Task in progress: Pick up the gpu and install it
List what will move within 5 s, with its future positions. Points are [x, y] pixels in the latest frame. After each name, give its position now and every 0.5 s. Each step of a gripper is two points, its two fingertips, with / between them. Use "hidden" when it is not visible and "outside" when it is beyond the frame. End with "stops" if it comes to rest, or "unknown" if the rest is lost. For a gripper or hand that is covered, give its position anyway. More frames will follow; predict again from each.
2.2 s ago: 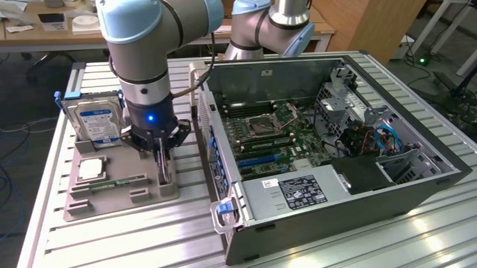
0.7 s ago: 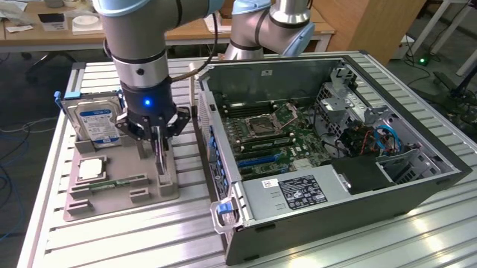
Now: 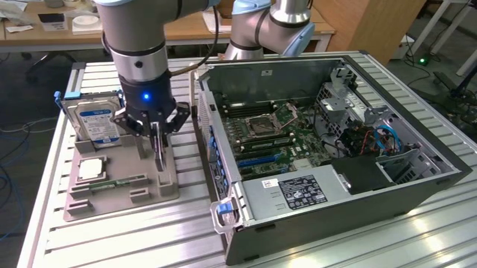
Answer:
graphics card: [158, 141] [157, 138] [156, 134] [155, 130] [154, 125] [153, 118] [152, 113] [151, 106] [150, 98] [149, 93] [148, 88]
gripper: [165, 144]/[155, 145] [164, 141]/[154, 142] [163, 137]/[154, 138] [163, 134]/[153, 135] [162, 129]/[152, 130] [161, 123]/[150, 124] [160, 117]/[149, 118] [159, 111]/[148, 111] [157, 103]/[146, 104] [156, 98]/[145, 99] [156, 93]/[144, 94]

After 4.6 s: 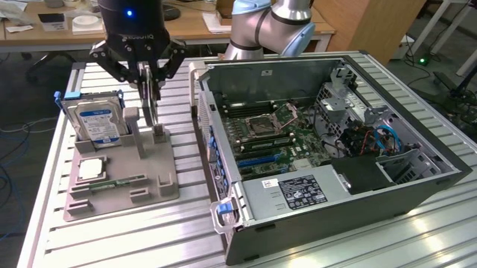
graphics card: [148, 92] [147, 87] [147, 82] [146, 78] [145, 73] [150, 73] [155, 73] [160, 72] [164, 72] [169, 72] [174, 72]
gripper: [156, 97]/[145, 98] [155, 92]/[144, 93] [155, 90]/[143, 91] [154, 85]/[142, 86] [153, 80]/[141, 81] [154, 80]/[142, 81] [162, 80]/[150, 81] [167, 79]/[156, 80] [171, 79]/[159, 80] [175, 79]/[163, 80] [179, 79]/[167, 80]

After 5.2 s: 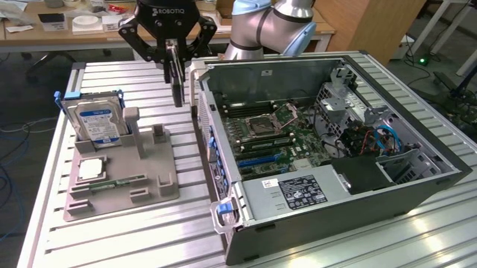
graphics card: [175, 72] [184, 72] [189, 72] [192, 72] [196, 72] [201, 72] [205, 72] [211, 72] [216, 72] [222, 71] [227, 71]
gripper: [181, 79]/[169, 80] [189, 80]/[178, 81] [192, 80]/[181, 81] [195, 80]/[184, 81] [198, 80]/[187, 81] [203, 80]/[192, 81] [207, 79]/[197, 80] [213, 79]/[202, 80] [218, 78]/[207, 79] [222, 78]/[212, 79] [228, 78]/[217, 79]

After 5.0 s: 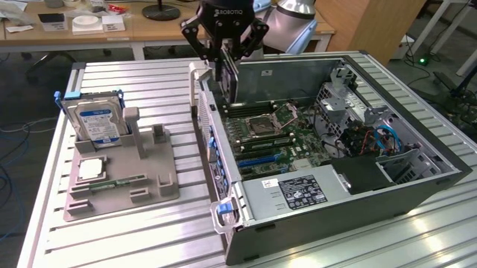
graphics card: [227, 71] [233, 71] [239, 71] [245, 71] [250, 70] [255, 70] [260, 70] [264, 69] [271, 69] [278, 68] [284, 68]
gripper: [228, 78]/[217, 79] [233, 77]/[223, 78] [239, 77]/[229, 78] [246, 76]/[236, 77] [250, 76]/[240, 77] [254, 76]/[244, 77] [258, 75]/[248, 76] [262, 75]/[253, 76] [267, 75]/[258, 75] [274, 74]/[265, 75] [282, 74]/[273, 74]

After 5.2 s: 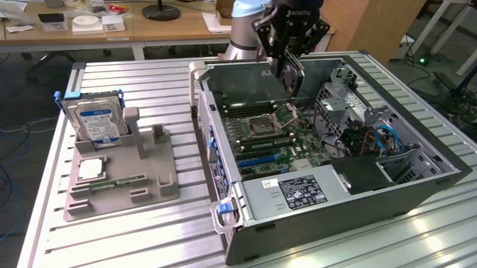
graphics card: [287, 68] [292, 67] [297, 67] [302, 66] stops
gripper: [285, 73]/[276, 74] [292, 73]/[283, 74] [299, 72]/[290, 73] stops

